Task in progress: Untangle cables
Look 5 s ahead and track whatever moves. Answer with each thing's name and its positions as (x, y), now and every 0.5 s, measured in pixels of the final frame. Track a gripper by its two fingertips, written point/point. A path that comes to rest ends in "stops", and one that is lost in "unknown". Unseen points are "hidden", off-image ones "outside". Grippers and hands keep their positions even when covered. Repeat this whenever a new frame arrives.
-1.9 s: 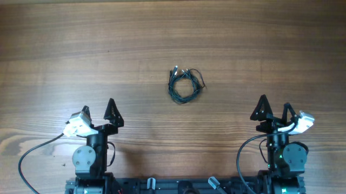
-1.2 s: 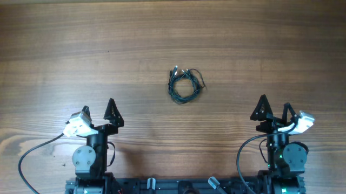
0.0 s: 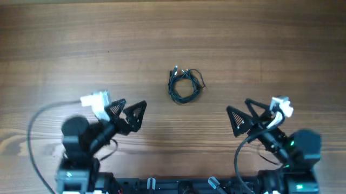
tangled black cables: (185, 86) (185, 86) (185, 86) (185, 86) (184, 86) (183, 87) (182, 87) (174, 92) (176, 93) (186, 91) (189, 91)
robot's left gripper: (126, 101)/(145, 104) (128, 96)/(156, 95) (75, 103)/(102, 86) (85, 102)/(112, 87) (87, 106)/(115, 90) (87, 106)/(115, 90) (110, 102)/(129, 97) (132, 99)/(152, 101) (133, 103)/(152, 105) (132, 108)/(152, 109) (129, 104)/(147, 105)
robot's right gripper: (229, 108)/(246, 100) (201, 110)/(225, 103) (186, 71)/(211, 74) (196, 83)/(210, 93) (201, 85)/(201, 86) (184, 63)/(184, 63) (180, 74)/(180, 73) (167, 86)/(167, 86) (224, 60)/(225, 60) (181, 92)/(205, 92) (188, 106)/(206, 91)

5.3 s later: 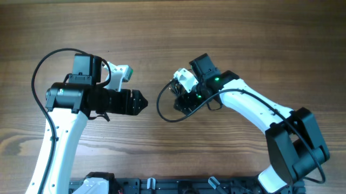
tangled black cables: (189, 91) (189, 91) (194, 92) (192, 88) (176, 77) (172, 70) (162, 71) (149, 69) (153, 58) (152, 49) (150, 48)
robot's left gripper: (128, 102)/(147, 104) (127, 104)/(148, 106) (127, 107)/(148, 109) (128, 105)/(148, 107) (149, 88)/(159, 91) (172, 78)/(177, 78) (161, 81)/(161, 81) (156, 72)/(157, 72) (149, 62)/(149, 62) (149, 51)/(149, 51) (145, 49)/(145, 49)
robot's right gripper: (175, 107)/(189, 93) (178, 111)/(189, 97) (187, 110)/(197, 98) (178, 91)/(179, 90) (169, 94)/(170, 92) (170, 88)/(171, 87) (187, 81)/(211, 66) (177, 92)/(198, 76) (156, 82)/(171, 64) (165, 73)/(165, 73) (167, 60)/(182, 54)

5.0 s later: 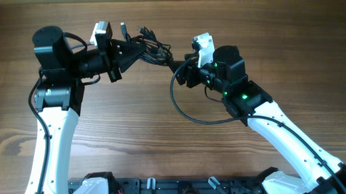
tangled black cables: (150, 48) (150, 47) (142, 47) (134, 47) (128, 47) (133, 50) (138, 58) (143, 68) (148, 79) (149, 80) (152, 79)
robot's left gripper: (145, 49)/(145, 49) (144, 52)/(144, 51) (140, 50)/(140, 50) (123, 46)/(123, 46) (127, 48)/(127, 48) (136, 54)/(136, 53) (133, 52)/(133, 52) (128, 80)/(137, 62) (83, 102)/(102, 79) (101, 101)/(120, 87) (137, 81)/(155, 76)
robot's right gripper: (168, 62)/(183, 55) (160, 56)/(170, 53) (171, 62)/(184, 60) (154, 92)/(162, 73) (152, 57)/(162, 46) (184, 66)/(184, 66) (140, 91)/(153, 64) (147, 86)/(165, 62) (146, 94)/(163, 75) (163, 94)/(184, 81) (168, 127)/(190, 117)

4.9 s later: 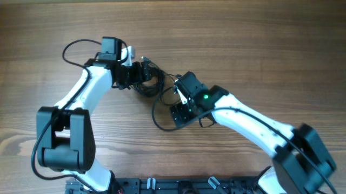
tangled black cables: (150, 80) (156, 79) (157, 79) (157, 79) (157, 78) (137, 70) (136, 72) (147, 93) (151, 97) (150, 101) (151, 107)
robot's left gripper: (135, 81)/(153, 75) (149, 83)/(157, 79) (127, 82)/(139, 73) (133, 80)/(151, 73) (144, 81)/(146, 81) (119, 55)/(119, 55) (135, 55)/(135, 55) (143, 71)/(143, 71) (143, 71)/(143, 71) (143, 74)/(143, 74) (112, 61)/(118, 58)
robot's right gripper: (172, 118)/(193, 109) (169, 137)/(191, 127) (180, 144)/(203, 134) (178, 144)/(202, 134) (178, 144)/(202, 134) (171, 136)/(193, 126) (156, 111)/(175, 86) (201, 81)/(232, 77) (161, 88)/(185, 68) (182, 55)/(197, 48) (167, 86)/(193, 67)

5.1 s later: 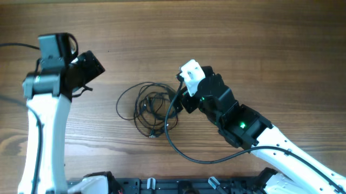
tangled black cables: (152, 108) (153, 108) (154, 107) (161, 105) (192, 40) (185, 61) (178, 82) (176, 81) (176, 81) (178, 79) (183, 76)
robot's left gripper: (82, 74)/(99, 63) (104, 96)/(120, 85) (116, 95)/(134, 86) (118, 96)/(137, 87) (122, 98)/(140, 91) (163, 103)/(176, 107) (163, 101)/(177, 107) (163, 100)/(178, 107) (139, 85)/(161, 90) (121, 92)/(144, 89) (122, 97)/(145, 94)
robot's right gripper: (167, 88)/(192, 69) (169, 105)/(190, 91) (173, 97)/(183, 92) (185, 90)/(185, 90) (200, 22)/(200, 21) (184, 36)/(184, 35) (173, 66)/(199, 53) (192, 101)/(219, 98) (180, 98)/(203, 104) (186, 103)/(201, 116) (195, 96)/(195, 96)

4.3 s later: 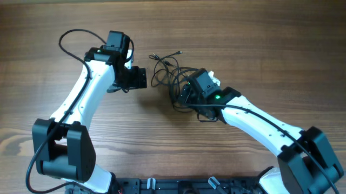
tangled black cables: (176, 81) (181, 77) (185, 74) (196, 78) (205, 89) (194, 126) (195, 128) (199, 129) (197, 129) (192, 129) (190, 129)
robot's left gripper: (122, 88)/(145, 85) (120, 96)/(143, 93) (132, 100)/(154, 95) (173, 104)/(184, 106) (184, 92)/(181, 118) (177, 86)/(182, 113) (186, 87)/(194, 111) (185, 84)/(198, 102) (187, 81)/(199, 100) (180, 89)/(194, 105) (146, 92)/(170, 103)
robot's right gripper: (181, 96)/(203, 108) (190, 108)/(190, 108) (203, 59)/(203, 59) (206, 54)/(206, 54) (216, 65)/(217, 64) (203, 114)/(204, 114) (198, 132)/(198, 132) (208, 107)/(208, 106) (191, 61)/(191, 61) (211, 74)/(246, 66) (206, 85)/(237, 79)

